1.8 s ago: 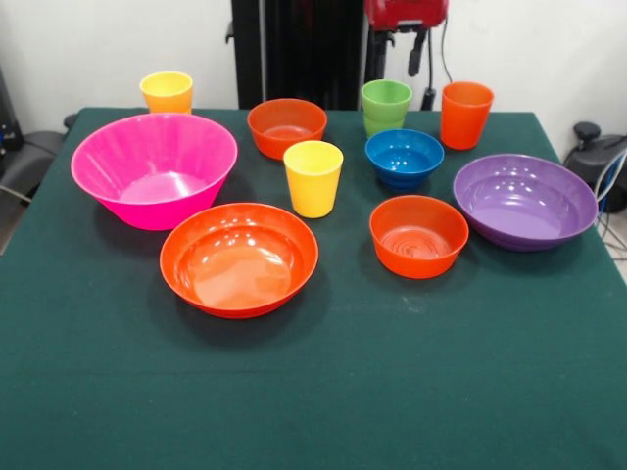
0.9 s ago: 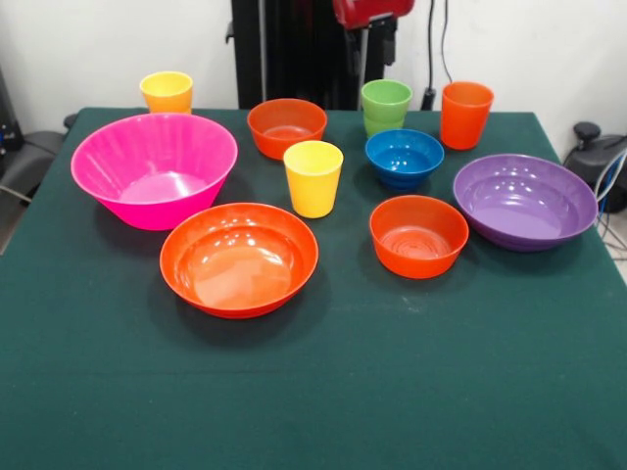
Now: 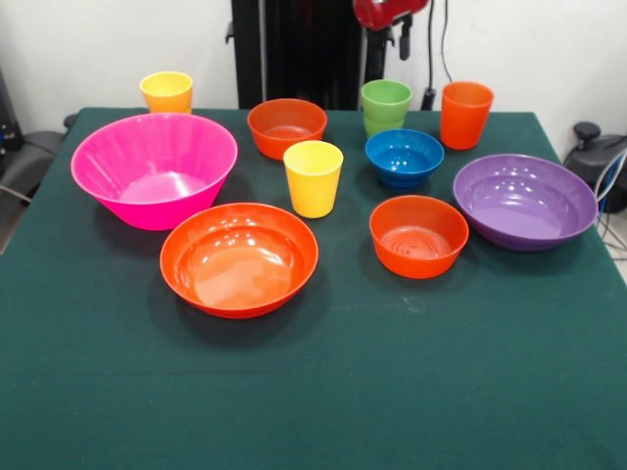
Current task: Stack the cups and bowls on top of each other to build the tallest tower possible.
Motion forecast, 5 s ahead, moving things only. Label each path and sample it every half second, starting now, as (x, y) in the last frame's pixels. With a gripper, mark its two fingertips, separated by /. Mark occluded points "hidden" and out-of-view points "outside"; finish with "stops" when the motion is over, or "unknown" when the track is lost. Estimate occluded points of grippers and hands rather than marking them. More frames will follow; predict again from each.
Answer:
gripper: (405, 60)/(385, 70) (408, 62)/(388, 71) (406, 62)/(386, 71) (431, 59)/(415, 70) (433, 57)/(419, 68) (423, 58)/(409, 68) (422, 61)/(407, 69) (420, 64)/(406, 72) (408, 68)/(397, 76) (396, 73)/(385, 80) (395, 78)/(384, 86)

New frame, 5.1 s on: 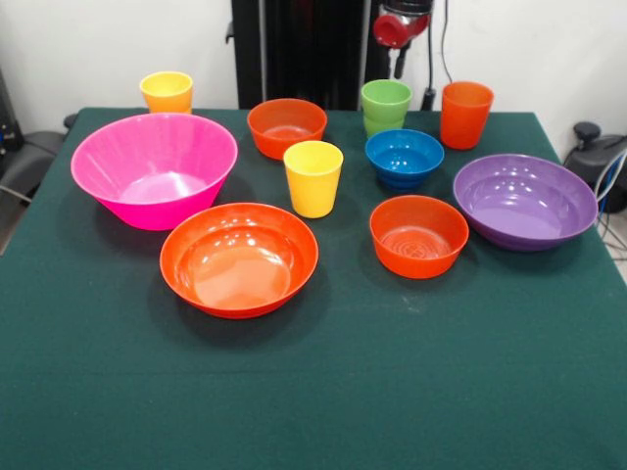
gripper: (396, 79)/(386, 86) (401, 82)/(390, 89) (401, 85)/(388, 92) (404, 84)/(390, 92) (407, 85)/(394, 93) (411, 85)/(397, 93) (413, 83)/(398, 93) (424, 79)/(410, 89) (433, 74)/(418, 85) (430, 65)/(414, 77) (433, 64)/(417, 76)

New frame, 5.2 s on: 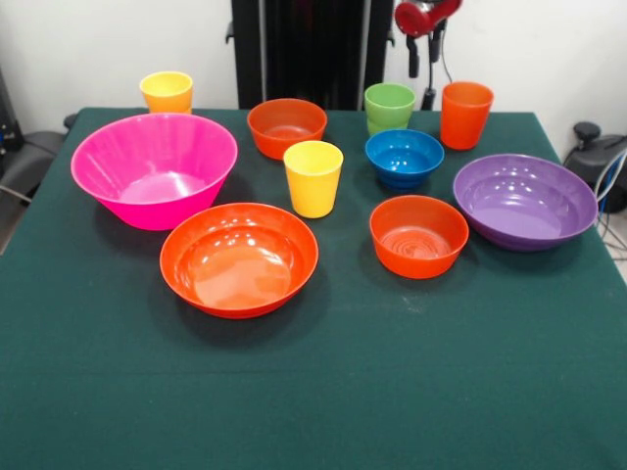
gripper: (434, 62)/(419, 74) (426, 57)/(413, 68) (411, 60)/(399, 70) (404, 72)/(393, 80) (395, 77)/(385, 86) (387, 76)/(377, 85) (390, 78)/(380, 86) (401, 87)/(391, 94) (412, 96)/(401, 103) (406, 98)/(404, 99) (404, 98)/(404, 98)

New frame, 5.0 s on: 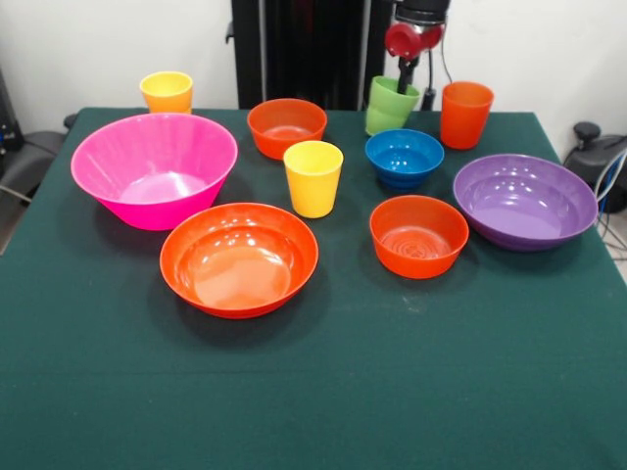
green cup: (391, 106) (404, 102) (406, 79) (393, 69) (362, 70) (350, 76) (335, 88) (327, 104) (328, 106) (344, 111) (360, 118)
gripper: (404, 98)/(404, 98) (420, 91)/(420, 91) (424, 66)/(424, 66) (413, 53)/(413, 53) (387, 53)/(387, 53) (375, 58)/(375, 58) (360, 70)/(360, 70) (352, 85)/(352, 85) (353, 87)/(353, 87) (367, 92)/(367, 92) (380, 100)/(380, 100)

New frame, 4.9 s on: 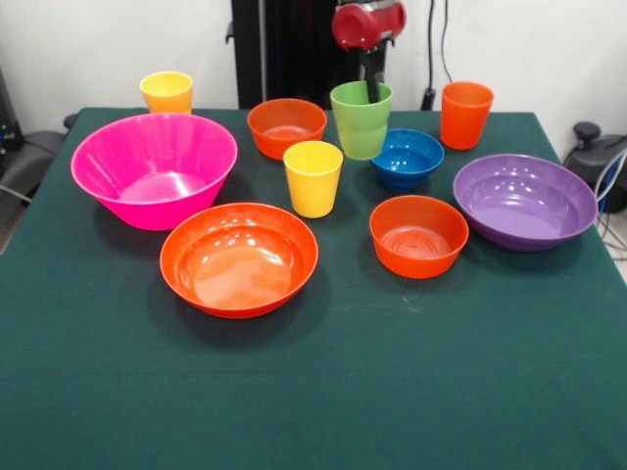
green cup: (362, 118) (345, 117) (328, 112) (318, 110) (314, 111) (312, 112) (308, 112) (304, 112) (307, 111) (313, 111) (316, 117)
gripper: (380, 100)/(380, 100) (361, 100)/(361, 100) (344, 94)/(344, 94) (335, 94)/(335, 94) (330, 97)/(330, 97) (329, 97)/(329, 97) (323, 96)/(323, 96) (322, 96)/(322, 96) (325, 96)/(325, 96) (334, 93)/(334, 93) (333, 102)/(333, 102)

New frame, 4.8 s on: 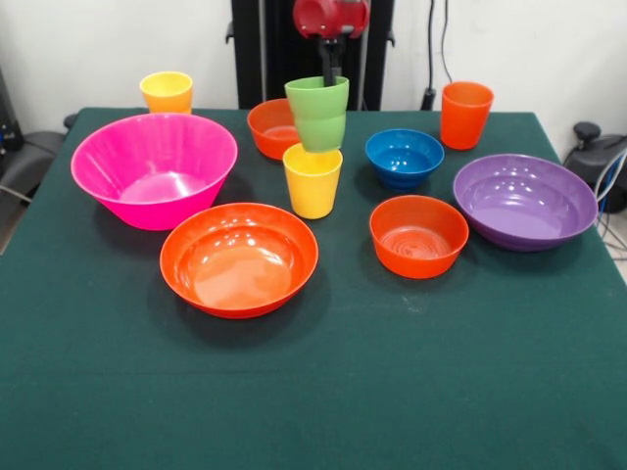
green cup: (318, 114) (312, 126) (307, 128) (309, 128) (316, 129) (316, 128) (313, 128) (308, 145) (329, 151) stops
yellow cup: (312, 179) (312, 177) (311, 175) (311, 172) (314, 168) (311, 166) (307, 166) (305, 164) (322, 162) stops
gripper: (335, 97)/(335, 97) (327, 108)/(327, 108) (320, 111)/(320, 111) (327, 110)/(327, 110) (332, 111)/(332, 111) (330, 110)/(330, 110) (327, 110)/(327, 110) (326, 108)/(321, 110) (328, 108)/(316, 111) stops

